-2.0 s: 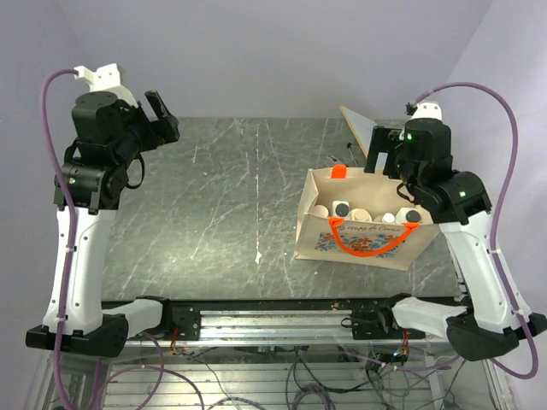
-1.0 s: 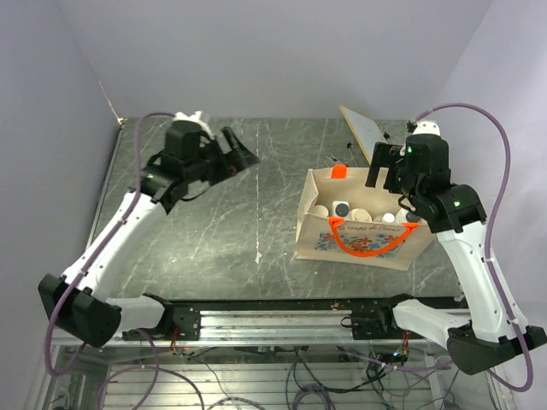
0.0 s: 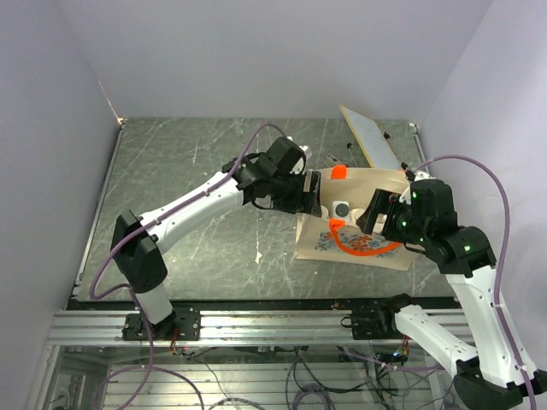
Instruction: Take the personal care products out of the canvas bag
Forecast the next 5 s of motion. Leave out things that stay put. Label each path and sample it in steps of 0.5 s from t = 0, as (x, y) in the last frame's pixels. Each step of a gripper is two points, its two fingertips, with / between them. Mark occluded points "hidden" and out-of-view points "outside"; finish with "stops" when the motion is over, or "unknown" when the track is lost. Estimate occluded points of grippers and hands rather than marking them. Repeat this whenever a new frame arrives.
robot's left gripper: (296, 213)/(321, 216) (292, 236)/(318, 241) (290, 245)/(314, 252) (292, 244)/(315, 252) (290, 243)/(314, 251) (287, 237)/(312, 244) (309, 195)/(336, 202) (331, 218)/(354, 224) (333, 213)/(352, 217) stops
robot's right gripper: (358, 221)/(388, 228) (352, 241)/(381, 252) (352, 226)/(383, 242) (360, 221)/(390, 240) (374, 234)/(401, 256) (365, 247)/(381, 258) (363, 252)/(367, 254) stops

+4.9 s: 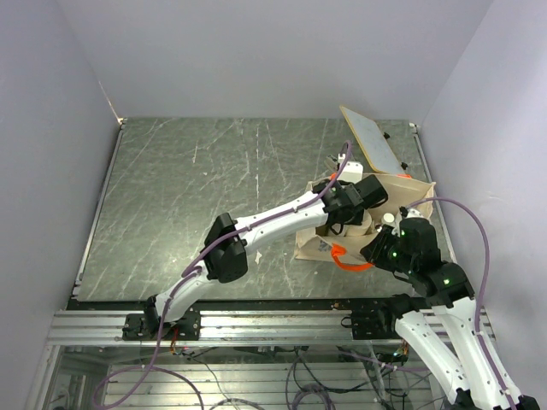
white rectangular bottle with dark cap: (337, 227) (337, 227) (336, 224) (336, 216) (332, 189) (317, 150) (275, 126) (251, 147) (243, 151) (246, 149) (247, 150)
robot's left gripper: (329, 214)/(350, 217) (331, 212)/(348, 215) (332, 205)/(349, 209) (329, 197)/(347, 199) (320, 186)/(337, 182) (302, 143)/(314, 132) (246, 117)/(256, 104) (231, 147)/(245, 142) (238, 137)/(253, 137) (240, 140)/(255, 139) (242, 144)/(256, 142)

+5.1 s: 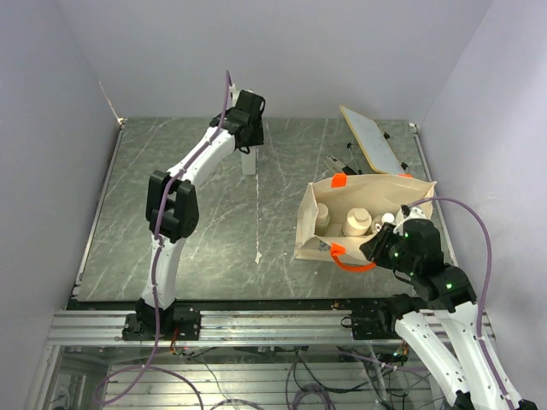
robot's left gripper: (240, 143)/(259, 141) (233, 135)/(261, 131) (307, 193)/(334, 200) (332, 210)/(354, 222) (311, 205)/(335, 220) (309, 207)/(334, 220) (305, 211)/(331, 222) (307, 212)/(335, 218) (302, 217)/(329, 224) (305, 221)/(327, 227) (309, 218)/(331, 225)
robot's right gripper: (361, 246)/(367, 248) (360, 246)/(366, 248) (359, 246)/(365, 247) (359, 246)/(365, 247) (354, 247)/(360, 247) (352, 246)/(358, 246) (341, 248)/(347, 248) (340, 251)/(345, 250) (341, 249)/(346, 248) stops

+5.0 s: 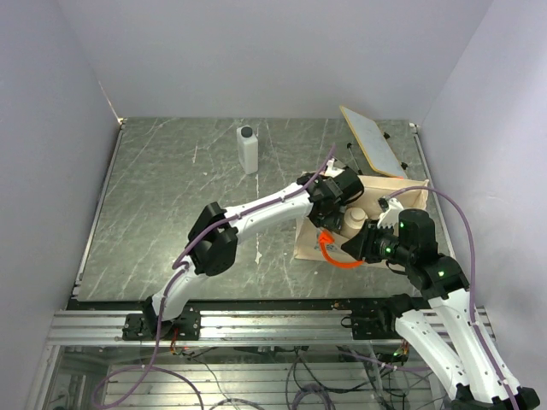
green bottle with cream cap: (323, 224) (327, 215) (332, 207) (350, 175) (299, 129) (240, 163) (211, 179) (222, 156) stops
robot's left gripper: (308, 218)/(330, 226) (315, 209)/(339, 213) (319, 203)/(343, 202) (334, 174)/(355, 165) (287, 134)/(307, 121) (219, 186)/(240, 175) (196, 187)/(217, 179) (209, 157)/(229, 153) (215, 160)/(235, 157) (214, 154)/(240, 149) (250, 165)/(276, 163)
robot's right gripper: (342, 246)/(348, 246) (343, 245)/(349, 245) (344, 245)/(350, 245) (344, 245)/(350, 245) (344, 245)/(350, 245) (344, 246)/(350, 246) (344, 246)/(350, 246) (345, 245)/(351, 245) (346, 245)/(352, 245) (347, 245)/(353, 246) (363, 237)/(387, 245)

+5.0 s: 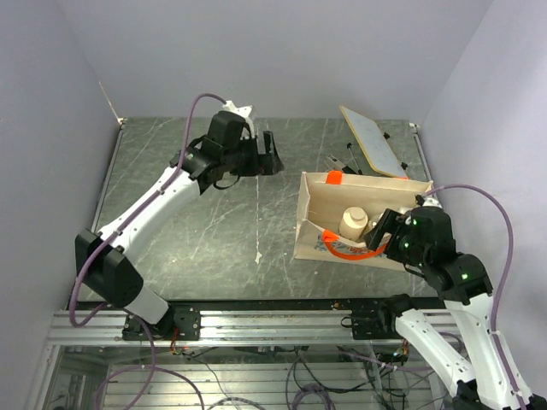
beige bottle with dark lettering: (351, 227) (351, 227) (351, 227) (351, 227) (351, 227) (350, 226) (348, 223) (351, 204) (355, 192) (315, 167) (257, 180)
robot's left gripper: (255, 168)/(281, 166) (315, 183)/(340, 193) (350, 220)/(373, 237) (340, 219)/(366, 236) (338, 221)/(362, 237) (341, 220)/(359, 232) (338, 219)/(357, 231) (341, 200)/(362, 204) (348, 191)/(368, 187) (300, 162)/(319, 155) (236, 201)/(259, 197)
robot's right gripper: (365, 236)/(391, 246) (382, 244)/(401, 255) (388, 257)/(392, 259) stops

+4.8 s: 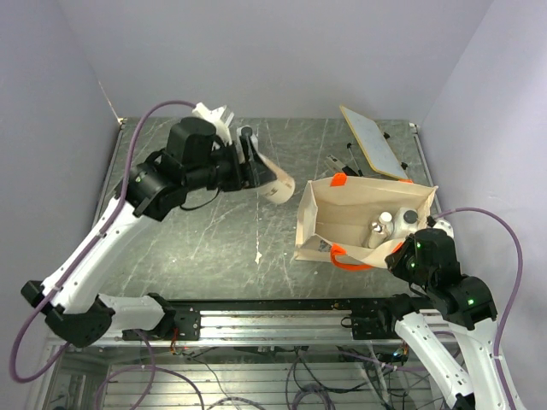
beige bottle with dark lettering: (269, 178) (231, 184) (205, 180) (199, 168) stops
robot's left gripper: (253, 179)/(275, 174) (214, 207)/(239, 204) (184, 181)/(206, 174) (188, 170)/(209, 166) (186, 167)/(210, 164) (177, 153)/(204, 145) (315, 184)/(339, 193) (367, 221)/(384, 236) (364, 224)/(385, 245) (367, 226)/(385, 247) (369, 228)/(383, 246)

